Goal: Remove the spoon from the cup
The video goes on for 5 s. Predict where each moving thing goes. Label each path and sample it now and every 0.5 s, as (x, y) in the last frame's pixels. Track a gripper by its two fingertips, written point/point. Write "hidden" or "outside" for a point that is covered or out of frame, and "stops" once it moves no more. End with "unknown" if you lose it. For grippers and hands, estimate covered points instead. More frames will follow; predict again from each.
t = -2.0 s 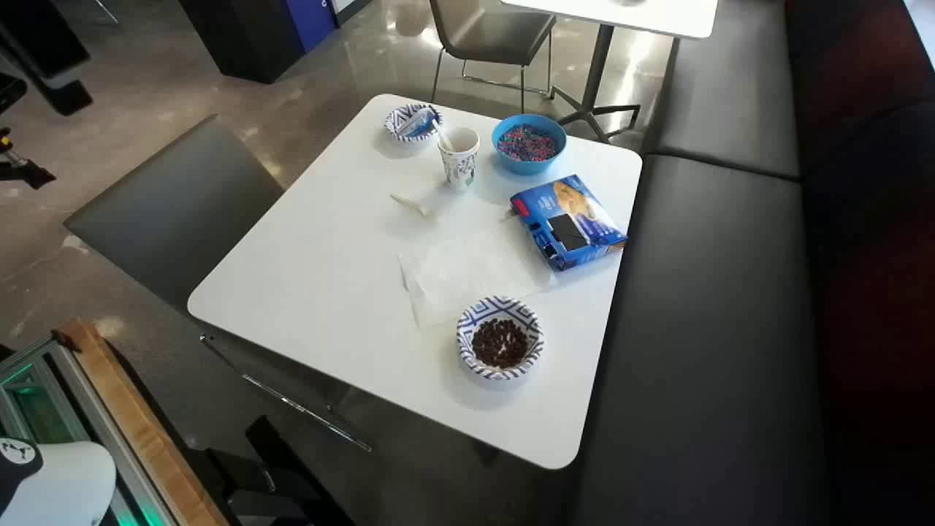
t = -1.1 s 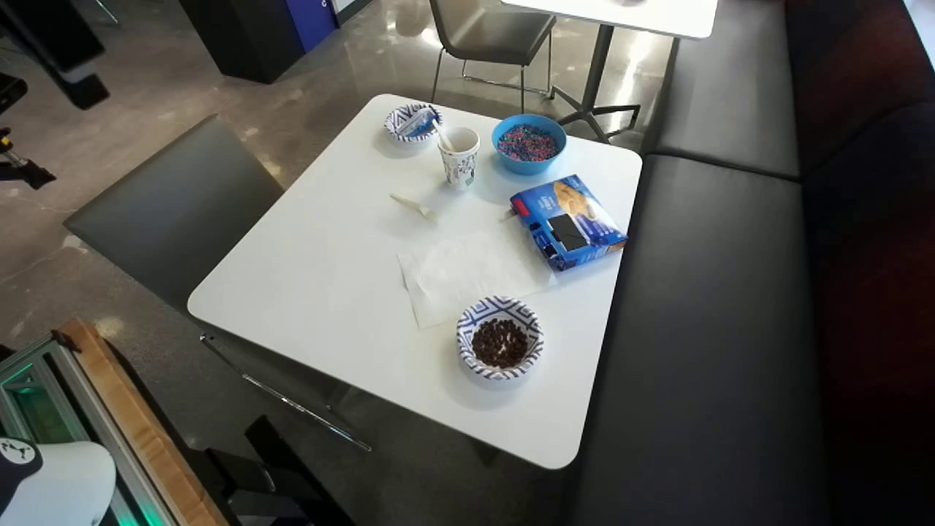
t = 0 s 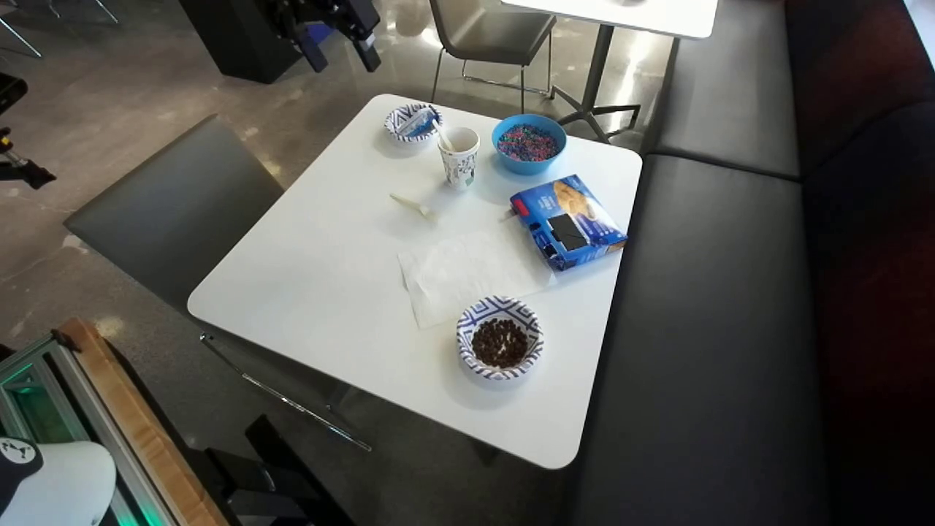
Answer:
gripper: (376, 68)/(327, 70) (409, 64)/(367, 79) (415, 66)/(376, 81) (416, 65)/(376, 80) (427, 69)/(388, 82) (434, 86)/(397, 93) (442, 103)/(409, 107) (443, 114)/(419, 117) (446, 119)/(422, 121) (450, 124)/(427, 125) (452, 125)/(433, 127)

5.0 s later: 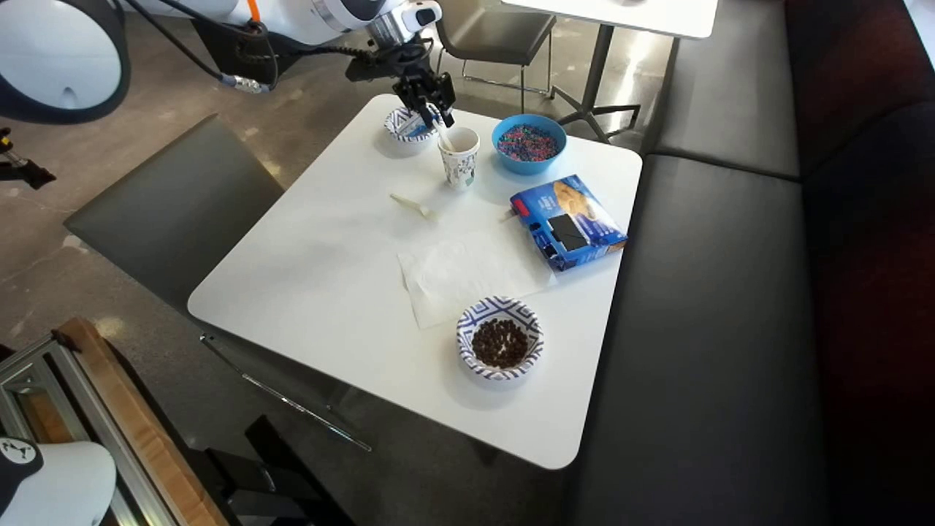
white plastic spoon: (447, 145) (449, 146) (449, 145) (451, 138) (438, 125) (431, 122) (434, 129) (447, 154) (462, 182) (477, 208) (483, 218)
gripper: (452, 125)/(433, 127) (446, 128)/(437, 129) (440, 130)/(437, 130) (439, 116)/(438, 116) (428, 97)/(427, 97) (412, 90)/(411, 90) (418, 97)/(417, 97) (428, 153)/(427, 153) (452, 180)/(451, 181) (456, 177)/(455, 178) (457, 190)/(457, 191)

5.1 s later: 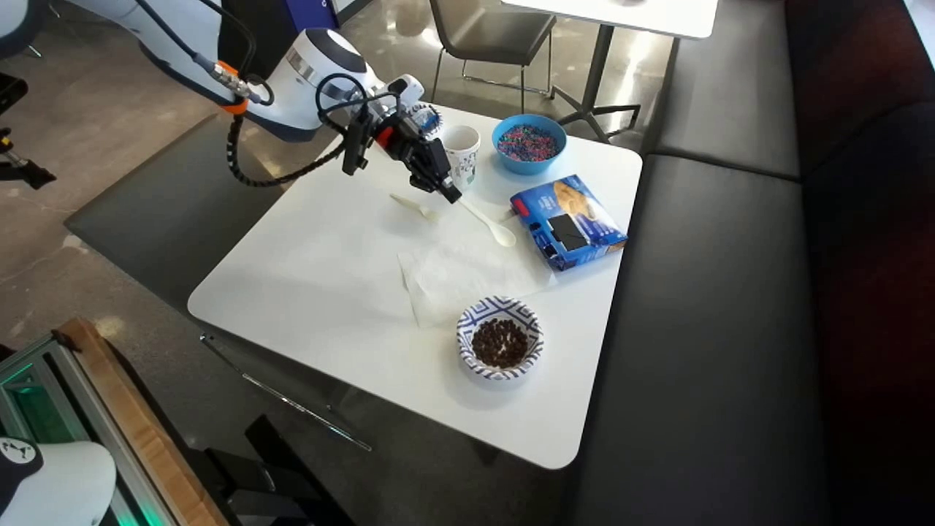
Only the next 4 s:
white plastic spoon: (485, 221) (492, 236) (495, 235) (491, 235) stops
gripper: (459, 197)/(458, 198) (465, 216)/(464, 217) (469, 219)/(468, 220) (468, 217)/(466, 220) (469, 212)/(462, 222) (470, 205)/(456, 227) (459, 196)/(443, 224) (417, 173)/(396, 200) (428, 150)/(397, 171)

